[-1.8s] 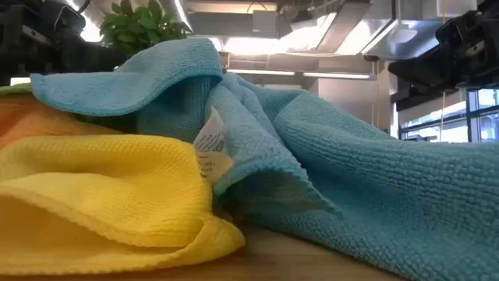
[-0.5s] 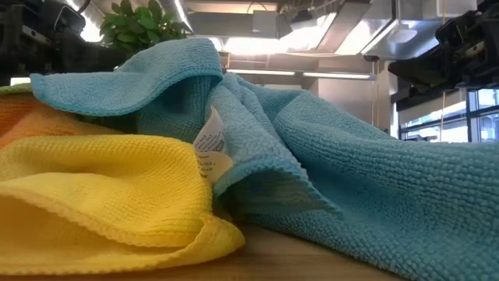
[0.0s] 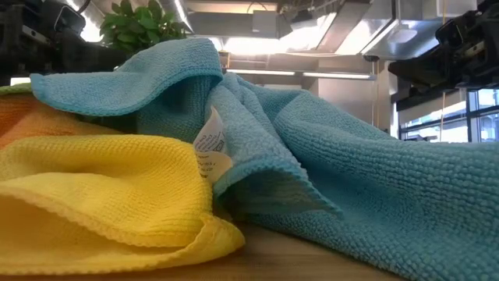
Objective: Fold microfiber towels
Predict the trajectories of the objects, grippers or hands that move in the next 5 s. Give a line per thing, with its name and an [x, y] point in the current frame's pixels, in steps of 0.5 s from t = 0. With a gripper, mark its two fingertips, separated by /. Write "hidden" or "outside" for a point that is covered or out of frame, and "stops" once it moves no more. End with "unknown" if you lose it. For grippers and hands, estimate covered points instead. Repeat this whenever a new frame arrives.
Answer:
robot's left gripper: [125, 56]/[124, 56] [125, 56]/[124, 56] [125, 56]/[124, 56] outside outside outside outside outside [195, 28]/[194, 26] [156, 59]/[141, 37] [142, 73]/[125, 65]

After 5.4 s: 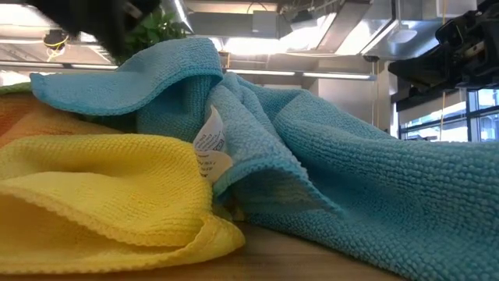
blue microfiber towel: [156, 98] [156, 97] [156, 96] [166, 90] [192, 74] [169, 80] [155, 85] [156, 82] [154, 80] [151, 77] [165, 74]
green microfiber towel: [58, 116] [58, 116] [58, 116] [65, 99] [80, 56] [62, 71] [53, 99] [52, 93] [51, 87] [51, 80] [52, 81]
robot's left gripper: [113, 50]/[70, 33] [98, 48]/[24, 60] [95, 99]/[37, 124] [87, 103]/[70, 112] outside [89, 44]/[89, 44] [93, 67]/[67, 71] [106, 54]/[77, 57] outside [63, 13]/[51, 12] outside

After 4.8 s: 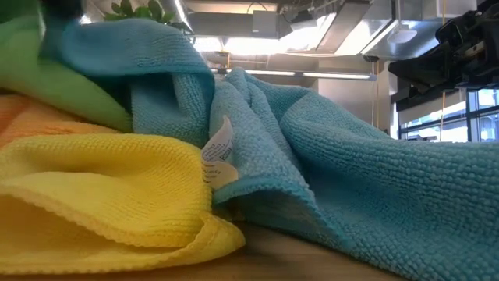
blue microfiber towel: [150, 76] [187, 70] [214, 58] [199, 53] [256, 43] [263, 47] [256, 47] [255, 48] [257, 54] [256, 58] [257, 61]
green microfiber towel: [51, 78] [53, 86] [54, 92] stops
robot's left gripper: [83, 3]/[83, 3] outside outside outside outside outside outside outside outside outside outside
robot's right gripper: [389, 60]/[389, 61] [389, 60]/[389, 60] [397, 21]/[396, 22] outside outside/[398, 4] outside/[349, 1] [301, 17]/[299, 26] [286, 27]/[287, 36] [279, 79]/[292, 84] [271, 67]/[287, 75] [285, 94]/[290, 95]

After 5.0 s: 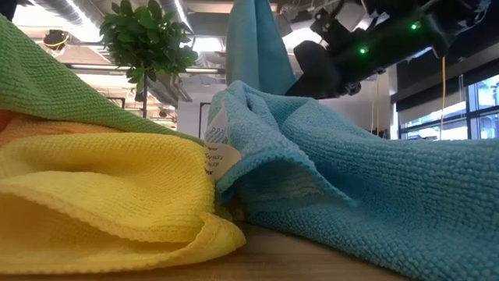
blue microfiber towel: [257, 61] [253, 62] [253, 62] [257, 69] [331, 84] [331, 91] [330, 93] [328, 111] [323, 132] [331, 152] [339, 147]
robot's left gripper: outside outside outside outside [244, 22]/[244, 22] [267, 17]/[267, 17] [275, 18]/[275, 18] [256, 29]/[256, 29] [219, 76]/[219, 76] [216, 88]/[216, 88] [221, 91]/[221, 91]
robot's right gripper: [285, 94]/[290, 95] [292, 117]/[296, 117] [295, 116]/[295, 116] [333, 50]/[333, 50] [361, 8]/[361, 8] [380, 21]/[380, 21] [380, 21]/[380, 21] [382, 30]/[382, 30] [435, 99]/[435, 99] outside outside

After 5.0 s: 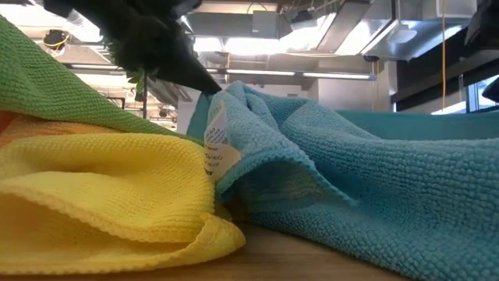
robot's left gripper: [221, 91]/[221, 91] [229, 113]/[229, 113] [227, 142]/[227, 142] [223, 139]/[226, 142] [227, 113]/[228, 114] [215, 170]/[214, 173] [196, 185]/[195, 188] [201, 162]/[200, 166] [238, 115]/[239, 115] [244, 92]/[244, 90] [228, 90]/[228, 88]
robot's right gripper: outside [451, 141]/[451, 141] [439, 155]/[440, 155] [426, 152]/[431, 149] [434, 134]/[432, 133] [462, 170]/[462, 171] [488, 192]/[488, 192] [470, 159]/[469, 158] [415, 145]/[415, 145] [388, 134]/[389, 139] [388, 152]/[394, 159]

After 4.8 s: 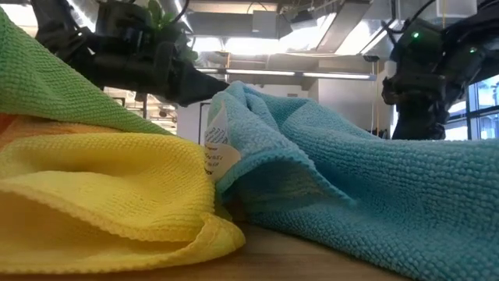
robot's left gripper: [228, 90]/[228, 87] [227, 97]/[227, 95] [219, 142]/[219, 139] [200, 157]/[199, 154] [203, 172]/[204, 168] [208, 175]/[212, 172] [204, 178]/[208, 175] stops
robot's right gripper: [390, 143]/[395, 150] [388, 152]/[392, 159] [409, 159]/[411, 165] [411, 161]/[413, 166] [413, 162]/[415, 167] [413, 162]/[415, 167] [412, 162]/[415, 167] [412, 162]/[415, 167] [412, 163]/[415, 168] [416, 170]/[421, 174] [418, 171]/[419, 172]

